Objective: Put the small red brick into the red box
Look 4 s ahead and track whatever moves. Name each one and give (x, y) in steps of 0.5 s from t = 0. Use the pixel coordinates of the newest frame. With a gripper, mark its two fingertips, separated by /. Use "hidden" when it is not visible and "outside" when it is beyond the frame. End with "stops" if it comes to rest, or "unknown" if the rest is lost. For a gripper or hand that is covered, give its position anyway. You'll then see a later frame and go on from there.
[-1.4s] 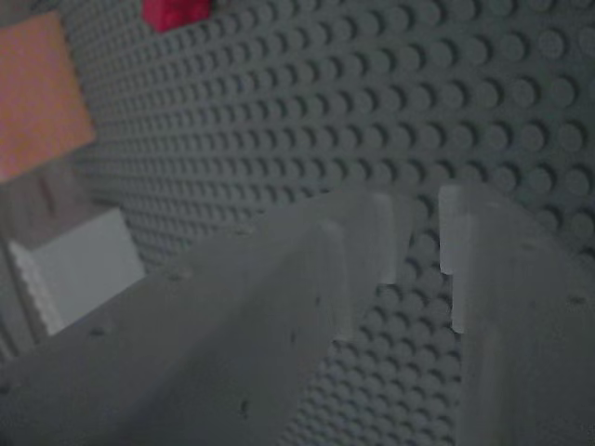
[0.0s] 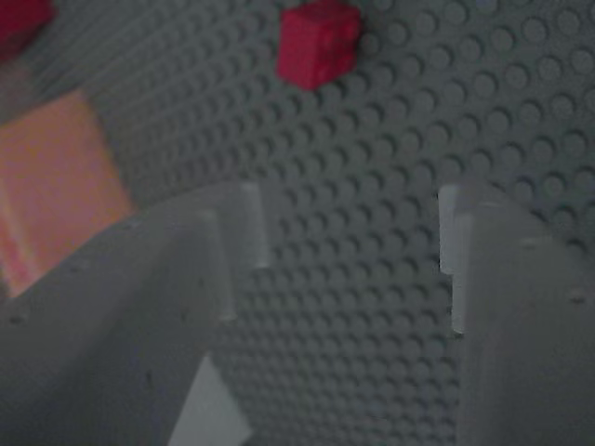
small red brick: (319, 44) (332, 118) (344, 191) (369, 218) (390, 230) hidden hidden hidden hidden
robot gripper: (276, 206)/(443, 216) (280, 207)/(443, 216) (283, 208)/(443, 216) (316, 210)/(443, 215) (342, 211)/(443, 214) (309, 209)/(442, 214) (320, 210)/(442, 214) (362, 214)/(442, 215) (403, 218)/(442, 215)

